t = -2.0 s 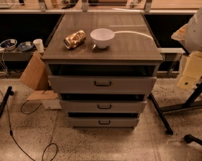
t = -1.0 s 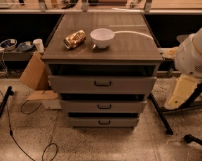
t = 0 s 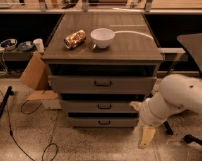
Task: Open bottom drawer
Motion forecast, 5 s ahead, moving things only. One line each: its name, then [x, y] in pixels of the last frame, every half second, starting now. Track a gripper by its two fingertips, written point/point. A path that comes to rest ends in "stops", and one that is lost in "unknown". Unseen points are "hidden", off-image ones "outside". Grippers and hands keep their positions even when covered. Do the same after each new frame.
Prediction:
robot gripper with yellow fingers: [130, 103]/[141, 147] [123, 118]/[132, 159] [121, 122]/[129, 160] [122, 122]/[127, 159] [127, 121]/[127, 153] [130, 124]/[128, 152] [134, 127]/[128, 151] [135, 128]/[128, 148] [138, 129]/[129, 145] [142, 129]/[131, 143] [144, 127]/[133, 141]

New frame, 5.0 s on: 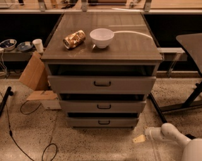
robot gripper with yellow fingers: [144, 127]/[133, 141] [145, 124]/[134, 138] [142, 119]/[133, 134] [140, 118]/[129, 133] [139, 117]/[128, 133] [139, 118]/[128, 134] [140, 118]/[129, 135] [140, 119]/[129, 136] [140, 119]/[130, 137] [140, 120]/[131, 138] [139, 121]/[132, 137]

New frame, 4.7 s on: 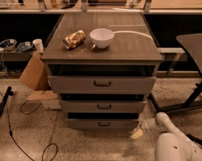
grey drawer with black handle: [103, 122] [103, 123] [103, 123] [103, 124] [103, 126] [103, 127] [103, 128] [103, 130] [103, 131] [103, 132] [103, 133]
robot gripper with yellow fingers: [140, 120]/[131, 138] [139, 122]/[132, 137] [138, 124]/[134, 136] [137, 126]/[135, 135] [137, 128]/[136, 136] [137, 129]/[136, 136] [137, 132]/[137, 138] [137, 135]/[138, 142] [138, 137]/[139, 143] [138, 138]/[139, 145] [139, 141]/[140, 148]

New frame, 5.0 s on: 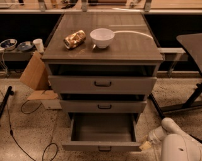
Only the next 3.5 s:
robot gripper with yellow fingers: [139, 141]/[140, 148] [139, 142]/[139, 149] [140, 144]/[140, 151] [140, 145]/[140, 152] [140, 144]/[140, 151] [140, 145]/[141, 155] [140, 145]/[141, 158] [140, 145]/[141, 160]

